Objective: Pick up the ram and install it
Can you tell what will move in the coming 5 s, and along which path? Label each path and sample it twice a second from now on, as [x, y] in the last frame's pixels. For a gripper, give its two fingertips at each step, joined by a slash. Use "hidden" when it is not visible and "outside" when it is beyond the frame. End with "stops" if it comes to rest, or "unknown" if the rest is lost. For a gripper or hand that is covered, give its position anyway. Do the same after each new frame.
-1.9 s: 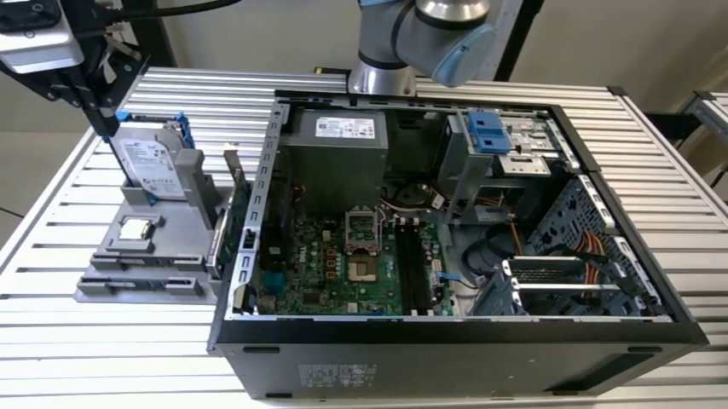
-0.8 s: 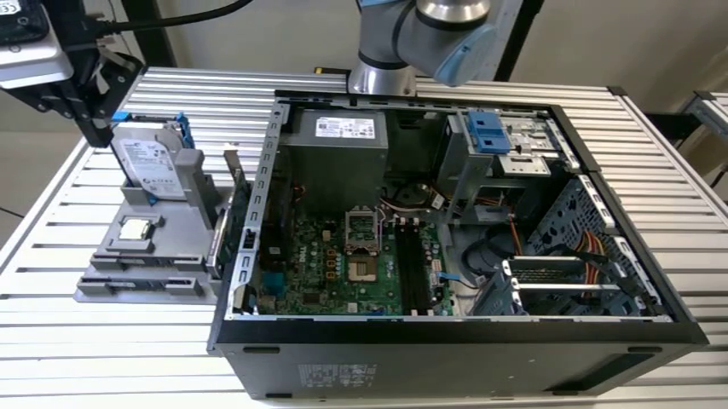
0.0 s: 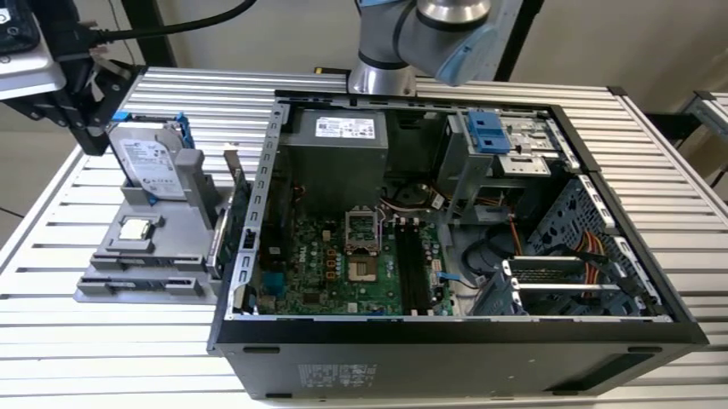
gripper: [100, 149]/[100, 149] [98, 153]/[98, 153] [96, 157]/[96, 157] [94, 160]/[94, 160] [92, 164]/[92, 164] [90, 169]/[90, 169] [89, 174]/[89, 174] stops

